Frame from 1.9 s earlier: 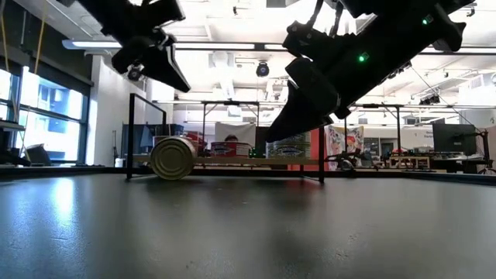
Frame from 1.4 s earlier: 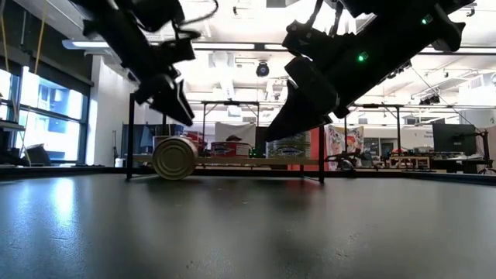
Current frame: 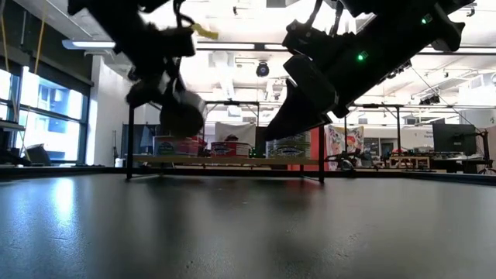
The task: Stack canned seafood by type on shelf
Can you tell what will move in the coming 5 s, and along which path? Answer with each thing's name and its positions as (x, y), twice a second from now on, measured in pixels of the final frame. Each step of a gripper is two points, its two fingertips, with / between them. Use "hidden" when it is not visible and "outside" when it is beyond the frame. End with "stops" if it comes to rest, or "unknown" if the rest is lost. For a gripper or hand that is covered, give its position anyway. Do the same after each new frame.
blue and orange seafood can: (183, 115) (185, 116) (183, 122) (178, 126) (179, 129) (183, 133) stops
left gripper: (175, 114)/(188, 101) (181, 114)/(187, 104) (181, 123)/(185, 111) (177, 128)/(181, 116) (177, 132)/(183, 121) (185, 127)/(192, 124) (195, 99)/(200, 97) (200, 93)/(203, 87) (205, 86)/(207, 76) (208, 80)/(209, 68) (208, 81)/(208, 68)
right gripper: (265, 141)/(263, 136) (265, 141)/(263, 136) (265, 142)/(263, 137) (265, 142)/(263, 137) (265, 142)/(263, 137) (265, 141)/(262, 137) (263, 139)/(261, 134) outside outside outside (407, 157)/(413, 154)

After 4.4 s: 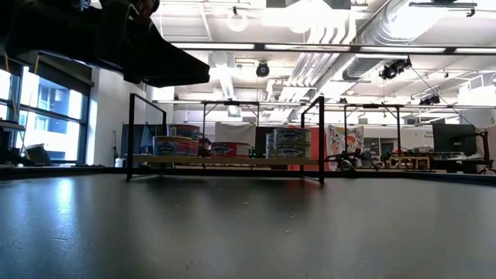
red tuna can: hidden (463, 180) (246, 178) (233, 178) (232, 179) (230, 180) (233, 179) (237, 177) (238, 175) (243, 175) (246, 174)
left gripper: (208, 81)/(209, 68) (208, 80)/(209, 66) (204, 84)/(205, 78) (171, 140)/(176, 134) (194, 123)/(198, 118) (197, 109)/(204, 103) (199, 142)/(209, 134) (218, 141)/(224, 136) (217, 151)/(222, 140) (204, 143)/(210, 131) (220, 152)/(225, 138)
right gripper: outside (434, 170)/(442, 167) (301, 107)/(296, 102) (289, 160)/(284, 154) (283, 168)/(279, 162) (277, 173)/(274, 167) (274, 171)/(270, 165) (277, 175)/(273, 168) (274, 174)/(271, 168) (270, 169)/(266, 164) (298, 157)/(294, 151)

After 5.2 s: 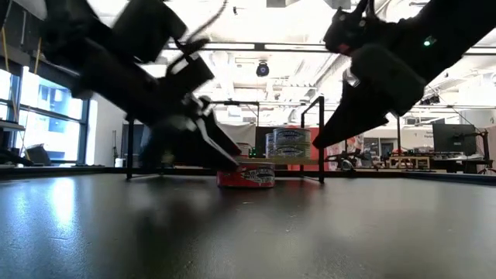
red tuna can: (246, 174) (247, 175) (236, 175) (230, 175) (227, 174) (220, 170) (207, 162) (208, 162) (210, 157) (208, 143) (210, 136)
left gripper: (236, 168)/(241, 153) (241, 167)/(246, 156) (218, 144)/(222, 137) (203, 134)/(207, 129) (193, 133)/(197, 127) (184, 138)/(192, 127) (176, 154)/(192, 131) (177, 173)/(188, 144) (183, 169)/(186, 143) (181, 145)/(188, 128) (180, 136)/(188, 118)
right gripper: (318, 149)/(313, 143) (290, 136)/(284, 128) (269, 152)/(258, 128) (251, 161)/(243, 136) (236, 165)/(236, 149) (220, 162)/(222, 152) (204, 149)/(203, 143) (202, 143)/(200, 138) (197, 130)/(195, 126) (209, 129)/(201, 109) (215, 124)/(215, 104)

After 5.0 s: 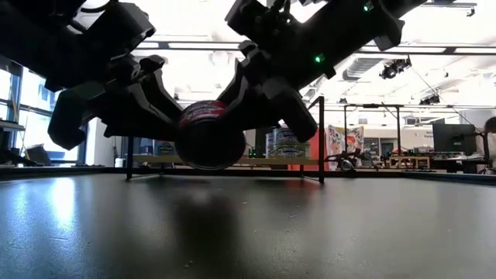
red tuna can: (210, 136) (218, 119) (218, 109) (229, 115) (230, 132) (226, 126) (226, 130) (227, 138) stops
left gripper: (180, 136)/(188, 118) (158, 147)/(167, 136) (153, 115)/(163, 108) (130, 108)/(134, 102) (129, 109)/(133, 102) (129, 109)/(133, 102) (129, 109)/(133, 102) (130, 109)/(134, 103) (125, 106)/(130, 100) (118, 101)/(125, 94) outside
right gripper: (215, 124)/(215, 104) (223, 107)/(219, 88) (222, 95)/(219, 78) (228, 113)/(227, 102) (232, 136)/(229, 124) (230, 131)/(226, 119) (230, 135)/(226, 123) (222, 134)/(223, 124) (204, 118)/(204, 110) (184, 108)/(178, 98) (193, 107)/(188, 99)

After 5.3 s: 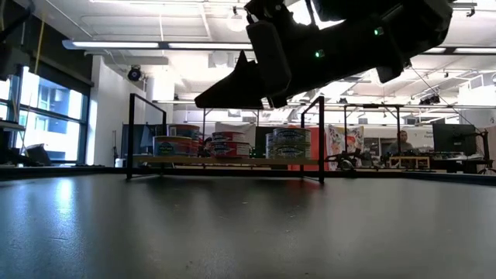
red tuna can: hidden (20, 175) (20, 175) (20, 175) (88, 176) (141, 176) (154, 175) (168, 167) (204, 134) (230, 122) (232, 129)
left gripper: outside (82, 90)/(92, 84) (85, 140)/(92, 135) (98, 132)/(104, 128) (127, 118)/(134, 114) (135, 137)/(147, 127) (134, 175)/(149, 159) (151, 163)/(158, 153) (193, 130)/(198, 123) (226, 118)/(232, 113) (232, 124)/(237, 120)
right gripper: (198, 107)/(195, 100) (198, 110)/(195, 103) (198, 110)/(195, 103) (200, 116)/(196, 109) (202, 119)/(198, 113) (203, 122)/(200, 116) (204, 125)/(201, 119) (217, 104)/(214, 98) (264, 113)/(260, 107) (285, 119)/(282, 113) (283, 117)/(280, 112)

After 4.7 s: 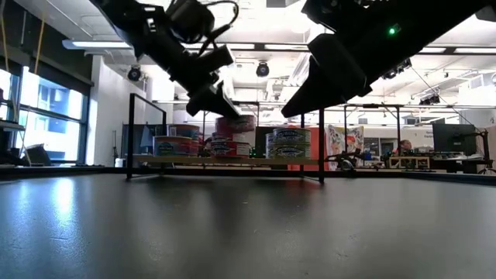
red tuna can: (236, 124) (230, 132) stops
blue and orange seafood can: hidden hidden hidden hidden (490, 177) (219, 172) (155, 170) (162, 171) (153, 171) (160, 170) (165, 170)
left gripper: (236, 120)/(241, 115) (230, 127)/(234, 122) (234, 102)/(238, 98) (229, 88)/(233, 83) (215, 81)/(219, 77) (188, 90)/(194, 86) (145, 150)/(151, 147) (155, 113)/(159, 109) (130, 122)/(138, 115) (138, 154)/(150, 139) (148, 165)/(158, 150)
right gripper: (284, 117)/(281, 112) (283, 118)/(280, 112) (304, 75)/(300, 69) outside (443, 71)/(436, 62) (253, 99)/(248, 95) (229, 140)/(225, 135) (206, 161)/(202, 154) stops

